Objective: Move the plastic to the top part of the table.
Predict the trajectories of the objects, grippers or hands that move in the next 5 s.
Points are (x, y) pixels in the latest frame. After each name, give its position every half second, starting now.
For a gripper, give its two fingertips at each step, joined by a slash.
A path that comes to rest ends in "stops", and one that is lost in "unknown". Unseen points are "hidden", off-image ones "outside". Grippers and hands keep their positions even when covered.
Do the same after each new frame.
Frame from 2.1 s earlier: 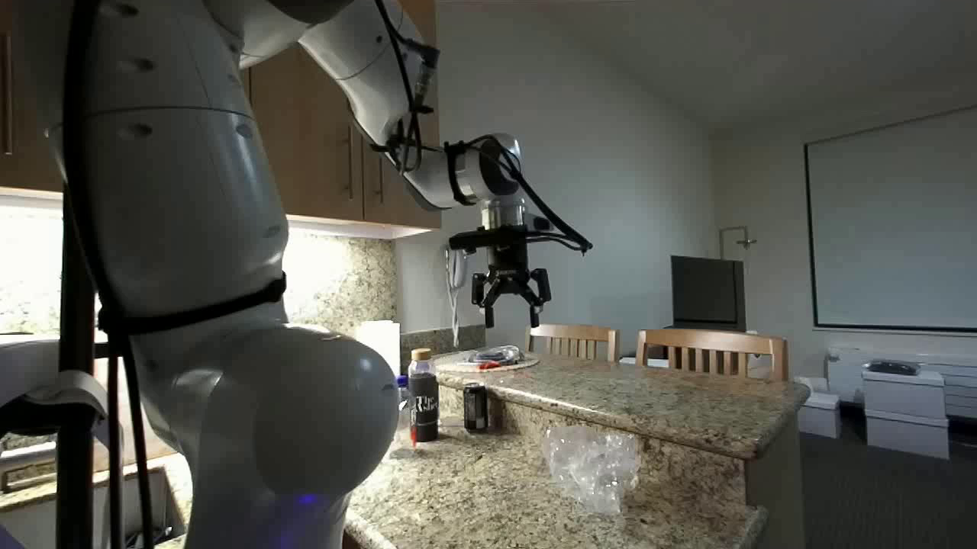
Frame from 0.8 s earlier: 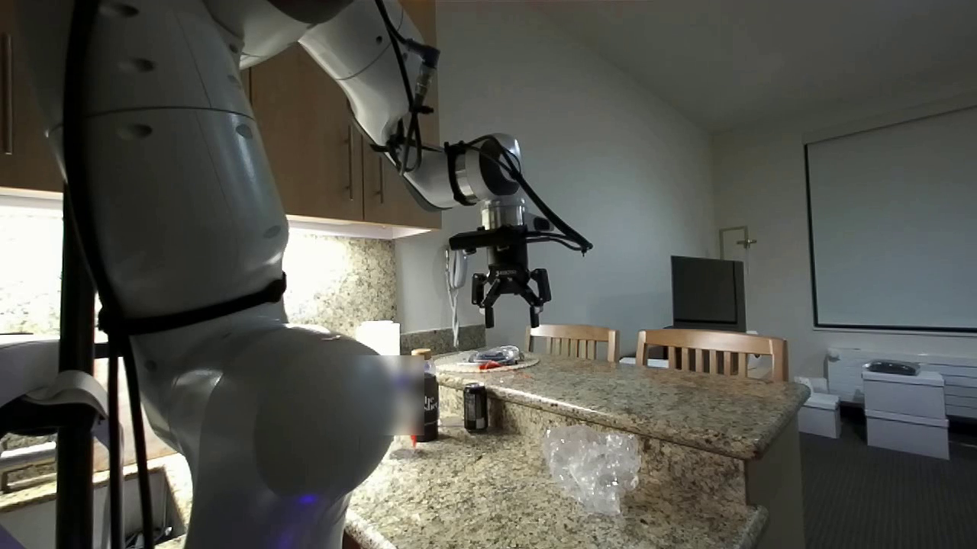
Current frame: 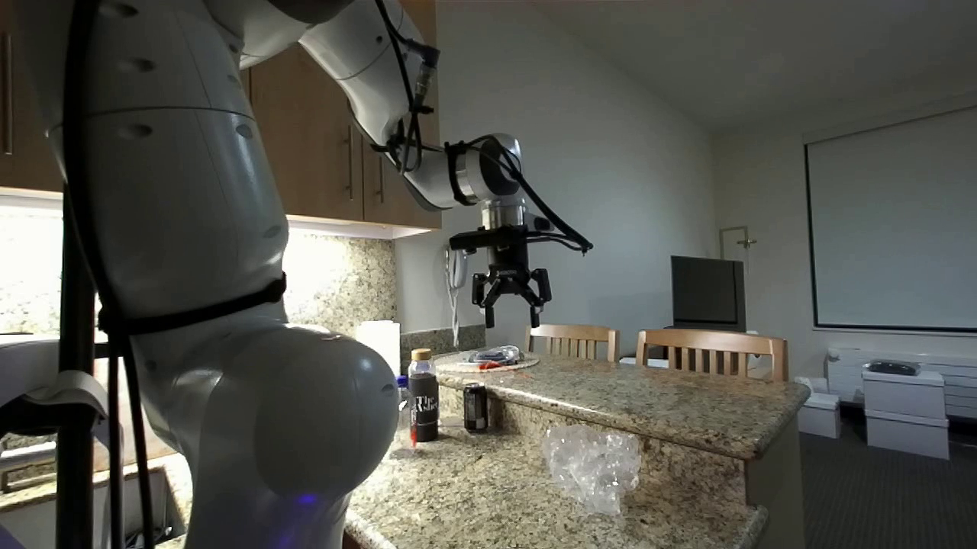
crumpled clear plastic: (592, 465) (592, 465) (592, 465) (592, 465) (592, 465) (592, 465) (592, 465) (577, 465) (573, 459) (573, 452) (565, 439)
gripper: (534, 327)/(493, 328) (570, 347)/(526, 345) (623, 385)/(573, 384) (658, 409)/(603, 407) (654, 421)/(599, 416) (654, 415)/(600, 410) (654, 420)/(601, 414) (618, 454)/(571, 446) (608, 472)/(577, 468) (594, 436)/(586, 436) (579, 407)/(573, 407)

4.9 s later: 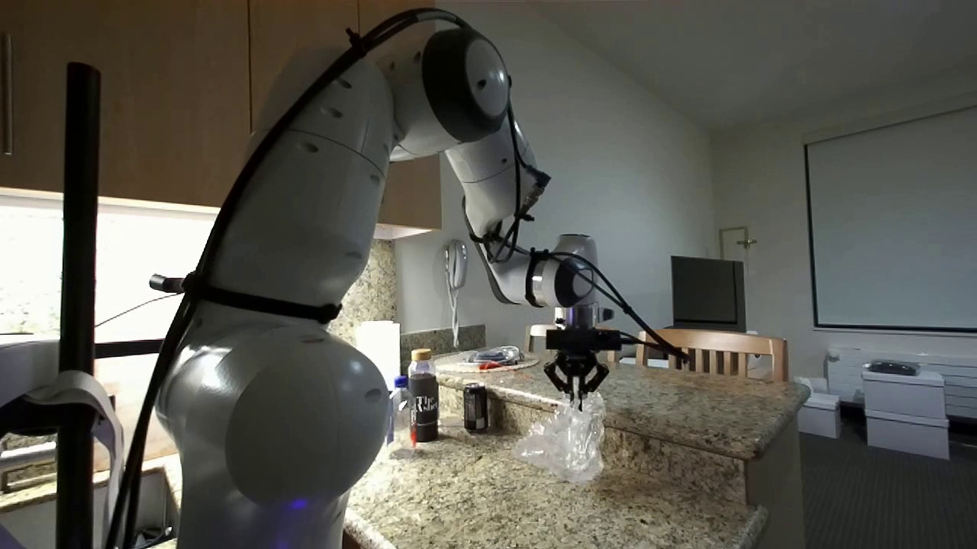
crumpled clear plastic: (565, 441) (564, 418) (573, 388) (598, 371) (630, 358) (649, 369) stops
gripper: (579, 409)/(573, 409) (578, 384)/(572, 384) (583, 356)/(579, 356) (614, 345)/(610, 346) (639, 330)/(636, 331) (660, 342)/(655, 343) (669, 336)/(645, 341) (678, 317)/(640, 327) (654, 316)/(615, 322) (603, 330)/(565, 333) (534, 355)/(498, 357)

